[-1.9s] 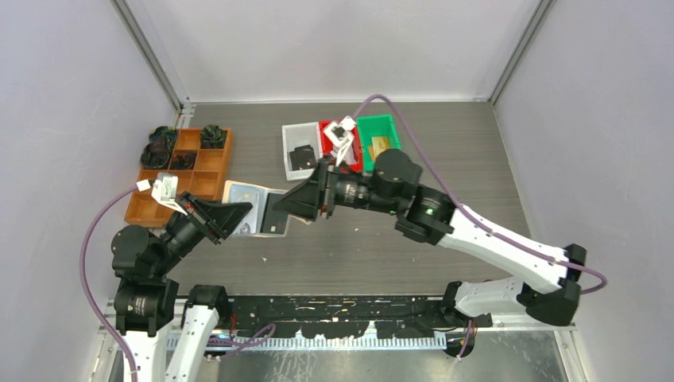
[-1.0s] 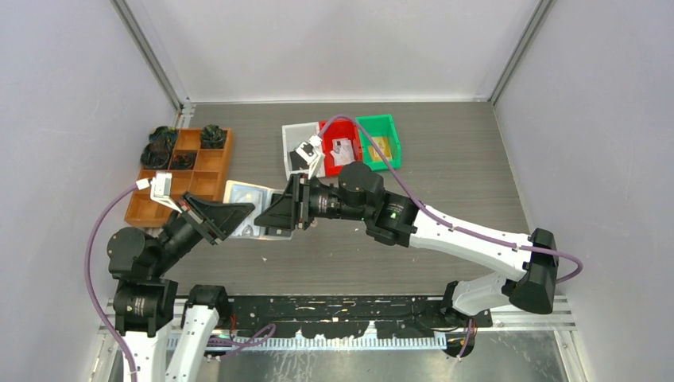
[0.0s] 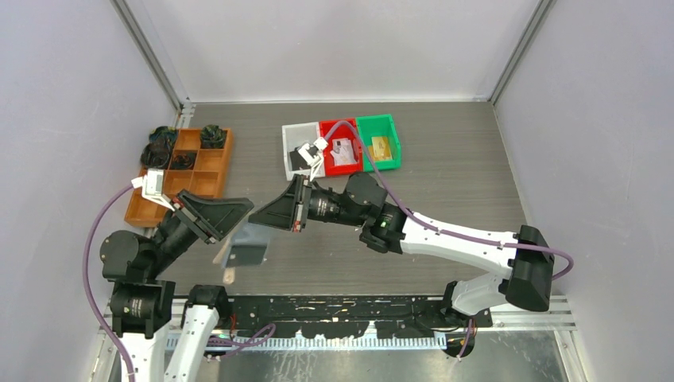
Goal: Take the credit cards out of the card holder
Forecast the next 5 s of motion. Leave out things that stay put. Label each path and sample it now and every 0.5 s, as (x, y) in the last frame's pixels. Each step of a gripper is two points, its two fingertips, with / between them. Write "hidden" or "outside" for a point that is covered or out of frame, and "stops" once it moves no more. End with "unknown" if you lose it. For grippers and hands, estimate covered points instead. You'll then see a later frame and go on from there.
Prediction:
tan card holder: (245, 245) (269, 255) (269, 255) (269, 255) (269, 255) (269, 255) (269, 255) (269, 253) stops
black credit card: (247, 254) (256, 251) (256, 251) (256, 251) (256, 251) (256, 251) (256, 250) (257, 247) (259, 246) (261, 243) (262, 238)
robot's left gripper: (249, 198)/(251, 200) (249, 201)/(251, 202) (245, 201)/(257, 205) (234, 213)/(240, 215) (235, 226)/(243, 231) (231, 239)/(239, 245) (235, 239)/(237, 241) (241, 233)/(242, 234) (243, 233)/(244, 234) (247, 223)/(247, 224) (255, 215)/(255, 216)
robot's right gripper: (249, 217)/(250, 216) (258, 227)/(269, 220) (278, 255)/(300, 237) (268, 254)/(287, 234) (271, 249)/(291, 234) (269, 245)/(288, 232) (268, 245)/(287, 234) (268, 244)/(284, 232) (265, 240)/(277, 225) (270, 244)/(276, 227) (270, 231)/(273, 223)

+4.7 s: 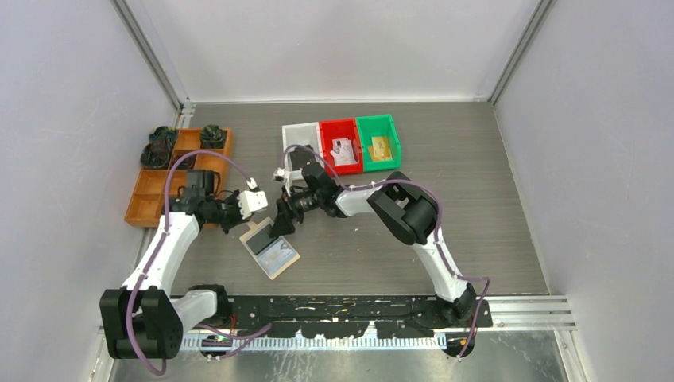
tan card holder: (270, 249) (270, 248) (270, 248) (276, 229) (284, 219) (292, 238) (285, 242) (278, 241) (275, 232) (277, 226) (285, 225)
black credit card: (261, 238) (264, 237) (265, 236) (270, 220) (275, 212) (280, 233) (273, 238) (266, 236) (262, 227) (261, 221) (265, 220)
robot's left gripper: (250, 218)/(250, 219) (256, 214)/(256, 215) (255, 207)/(257, 215) (249, 186)/(263, 218) (247, 200)/(264, 235) (261, 215)/(269, 246) (263, 225)/(266, 260) (269, 238)/(269, 245) (267, 230)/(268, 232) (266, 218)/(266, 221) (266, 214)/(267, 225)
robot's right gripper: (270, 236)/(275, 223) (270, 231)/(272, 226) (272, 233)/(272, 232) (273, 222)/(273, 221) (289, 202)/(289, 200) (289, 232)/(289, 229) (282, 233)/(281, 230) (269, 234)/(269, 231) (268, 240)/(266, 226) (273, 234)/(271, 225) (276, 228)/(276, 226)

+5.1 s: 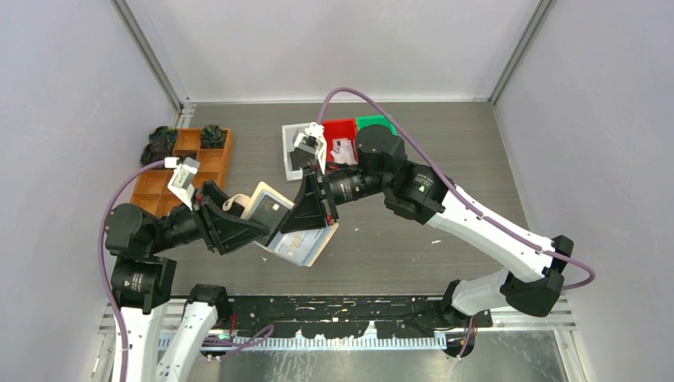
tan card holder: (288, 225) (290, 234) (284, 236) (284, 236) (276, 219) (273, 209) (274, 209) (270, 208) stops
black credit card: (266, 219) (269, 232) (263, 236) (264, 238) (266, 223) (264, 213) stops
robot's left gripper: (266, 214)/(268, 225) (269, 217)/(269, 222) (271, 227)/(270, 234) (272, 238)/(271, 240) (271, 221)/(272, 222) (269, 209)/(270, 210) stops
robot's right gripper: (281, 228)/(281, 226) (284, 235)/(284, 233) (279, 237)/(279, 235) (279, 241)/(279, 238) (291, 184)/(299, 174) (282, 203)/(287, 197) (277, 214)/(283, 209) (273, 214)/(276, 212) (271, 213)/(273, 213) (270, 215)/(270, 215) (276, 218)/(276, 218)

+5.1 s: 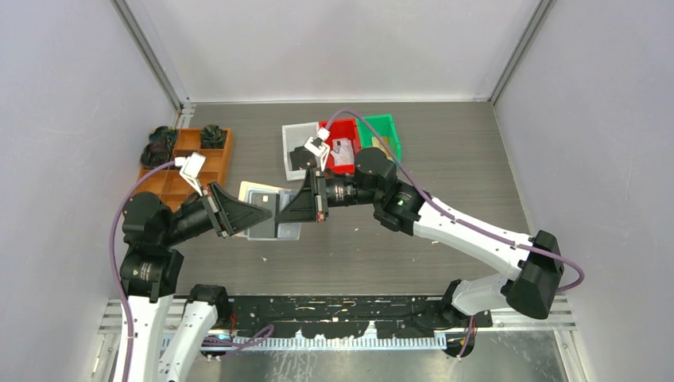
black credit card: (263, 214) (264, 215) (262, 214) (263, 214) (267, 216) (270, 217) (270, 215) (271, 215) (272, 215) (272, 214) (289, 213)
robot's right gripper: (277, 218)/(277, 218) (278, 218)/(278, 218) (275, 207)/(276, 206) (277, 206)/(277, 206) (283, 209)/(283, 209) (285, 208)/(285, 208) (284, 207)/(284, 207) (285, 206)/(285, 206) (287, 208)/(286, 207) (278, 210)/(277, 210) (298, 209)/(298, 209)

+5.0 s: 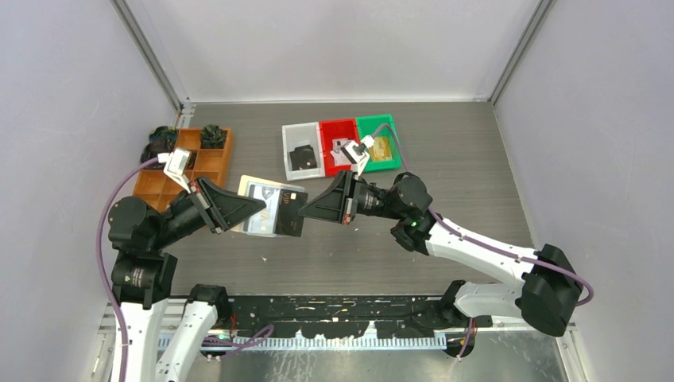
tan card holder: (266, 207) (267, 208) (269, 212) (272, 216) (272, 216) (273, 216) (271, 213) (271, 210) (276, 220) (282, 233) (277, 247)
black credit card: (291, 213) (330, 154) (318, 147) (301, 152) (304, 156) (304, 157) (304, 157) (304, 157) (304, 157) (304, 157) hidden
robot's left gripper: (264, 199)/(265, 200) (262, 200)/(263, 201) (262, 207)/(263, 208) (263, 208)/(264, 210) (263, 209)/(263, 211) (262, 209)/(262, 211) (261, 205)/(261, 208) (261, 201)/(261, 203) (261, 200)/(261, 202) (250, 193)/(261, 212) (265, 211)/(270, 236)
robot's right gripper: (298, 209)/(298, 209) (342, 154)/(342, 154) (315, 143)/(316, 143) (300, 148)/(300, 148) (292, 152)/(305, 153) (298, 129)/(310, 129) (331, 201)/(320, 189) (298, 220)/(290, 205) (300, 213)/(299, 212) (298, 225)/(299, 222) (295, 247)/(296, 244)

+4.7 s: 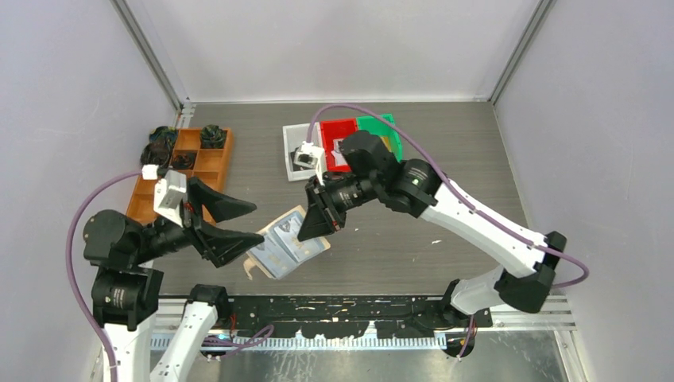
tan card holder: (285, 243) (273, 249) (266, 248) (270, 229) (274, 223) (280, 238) (286, 248) (288, 249) (291, 240) (297, 230) (298, 231)
robot's left gripper: (256, 205)/(264, 232) (266, 216)/(271, 241) (272, 238)/(272, 241) (273, 221)/(273, 223) (268, 196)/(269, 199) (273, 219)/(273, 231) (275, 230)/(274, 234) (277, 236)/(277, 237) (279, 218)/(279, 219) (278, 208)/(278, 209) (281, 223)/(279, 231)
robot's right gripper: (299, 237)/(300, 234) (291, 250)/(291, 247) (276, 245)/(277, 241) (290, 224)/(292, 210) (281, 204)/(281, 204) (283, 228)/(284, 226) (283, 241)/(284, 239) (286, 243)/(287, 240) (298, 223)/(301, 218) stops

